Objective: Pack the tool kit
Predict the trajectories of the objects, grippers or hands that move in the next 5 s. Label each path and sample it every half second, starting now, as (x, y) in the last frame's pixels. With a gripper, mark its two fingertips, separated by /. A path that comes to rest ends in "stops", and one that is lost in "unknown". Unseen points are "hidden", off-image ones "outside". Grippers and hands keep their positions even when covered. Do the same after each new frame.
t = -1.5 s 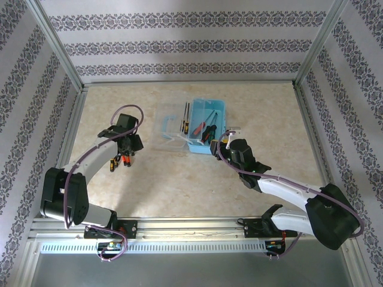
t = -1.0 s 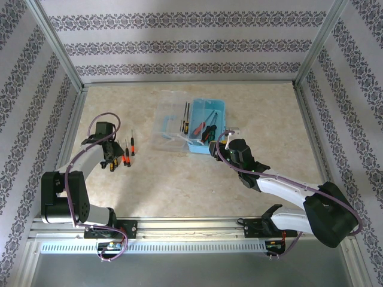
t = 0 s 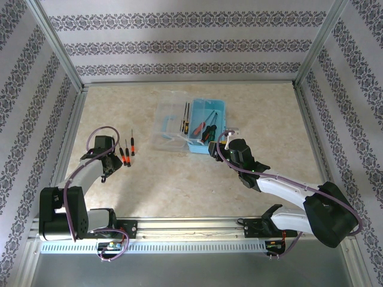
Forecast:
yellow and black handled file: hidden hidden hidden hidden hidden hidden hidden (123, 135) (151, 138) (181, 139) (188, 139)
robot's left gripper: (109, 169)/(115, 165) (111, 168)/(119, 162) (108, 167)/(115, 161) (108, 166)/(113, 161) (105, 172)/(110, 166) (103, 171)/(109, 166) (105, 167)/(106, 166) (111, 155)/(113, 154) (153, 150)/(155, 149) (179, 157)/(181, 157) (185, 157)/(186, 158)
robot's right gripper: (211, 143)/(220, 143) (211, 143)/(220, 143) (210, 143)/(219, 143) (210, 142)/(218, 142) (209, 142)/(218, 142) (209, 142)/(218, 142) (209, 142)/(218, 141) (209, 141)/(218, 141) (207, 136)/(214, 137) (191, 137)/(197, 139) (188, 137)/(190, 138)

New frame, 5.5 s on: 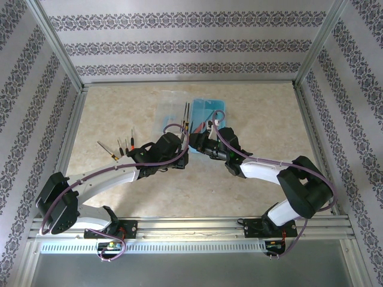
yellow and black handled file: (189, 139) (189, 137) (189, 134) (196, 109) (193, 116) (191, 118) stops
robot's left gripper: (185, 158)/(186, 158) (184, 157)/(186, 157) (176, 154)/(189, 156) (139, 159)/(158, 157) (135, 161)/(155, 158) (135, 162)/(157, 159) (124, 159)/(146, 153) (122, 160)/(139, 153) (111, 155)/(120, 149) (113, 159)/(118, 155) (114, 161)/(119, 157)
robot's right gripper: (186, 138)/(189, 139) (187, 138)/(188, 138) (188, 134)/(188, 135) (196, 106)/(197, 106) (193, 112)/(194, 113) (191, 111)/(194, 113) (203, 115)/(208, 117) (217, 138)/(224, 139) stops

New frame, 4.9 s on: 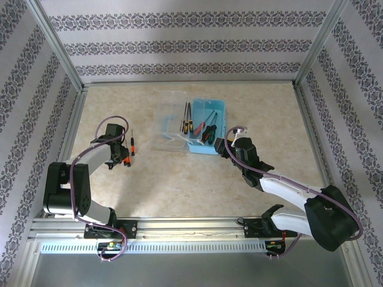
yellow and black handled file: hidden hidden hidden hidden (129, 133) (158, 136) (187, 139) (205, 141) (212, 141) stops
robot's left gripper: (114, 160)/(120, 156) (114, 163)/(118, 160) (114, 163)/(117, 161) (114, 159)/(116, 157) (131, 147)/(133, 147) (162, 146)/(164, 146) (187, 154)/(189, 155) (201, 154)/(203, 155) (204, 156)/(205, 156) (206, 157)/(208, 158) (208, 157)/(210, 158)
robot's right gripper: (217, 139)/(226, 140) (217, 139)/(226, 140) (217, 139)/(225, 140) (217, 139)/(225, 140) (216, 139)/(225, 140) (220, 135)/(228, 138) (221, 134)/(228, 137) (216, 134)/(222, 137) (214, 136)/(217, 138) (213, 137)/(215, 138) (213, 137)/(214, 137)

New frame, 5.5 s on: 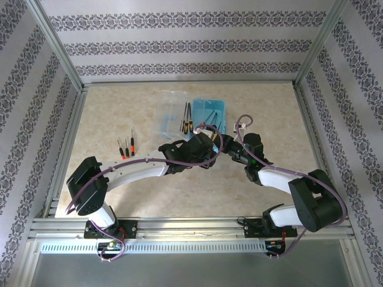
yellow and black handled file: (214, 139) (207, 131) (201, 123) (195, 117) stops
robot's left gripper: (203, 153)/(212, 156) (155, 148)/(175, 148) (132, 164)/(151, 160) (133, 165)/(152, 161) (131, 164)/(152, 160) (124, 159)/(144, 152) (115, 158)/(127, 152) (113, 160)/(121, 154) (116, 152)/(124, 148) (118, 154)/(122, 152) (118, 154)/(121, 153)
robot's right gripper: (213, 136)/(213, 136) (209, 133)/(209, 133) (194, 109)/(194, 109) (193, 110)/(194, 110) (195, 108)/(199, 109) (202, 118)/(210, 119) (214, 142)/(224, 142) (210, 138)/(220, 138) stops

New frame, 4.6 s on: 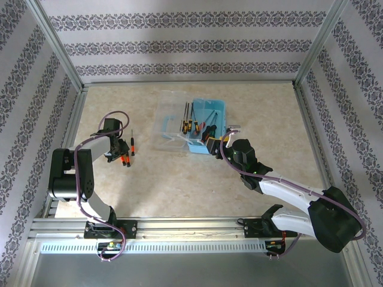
small orange and black screwdriver: (121, 154) (120, 153) (119, 147) (131, 131) (158, 119) (174, 116) (178, 117) stops
robot's left gripper: (118, 154)/(122, 152) (118, 154)/(120, 153) (115, 146)/(117, 145) (131, 125)/(133, 125) (161, 112)/(164, 112) (175, 113)/(177, 113) (178, 115)/(181, 115) (177, 113)/(186, 113) (151, 112)/(171, 112) (119, 156)/(136, 151) (120, 163)/(130, 159)

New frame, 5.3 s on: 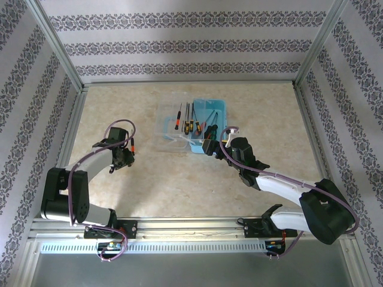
small orange and black screwdriver: (127, 155) hidden hidden hidden hidden hidden hidden hidden hidden hidden (174, 118)
robot's left gripper: (122, 163)/(128, 160) (123, 163)/(129, 160) (125, 162)/(127, 161) (125, 162)/(127, 161) (124, 163)/(126, 162) (124, 156)/(125, 156) (142, 133)/(144, 133) (170, 119)/(171, 119) (172, 120)/(173, 120) (172, 123)/(175, 123) (171, 123)/(176, 123)

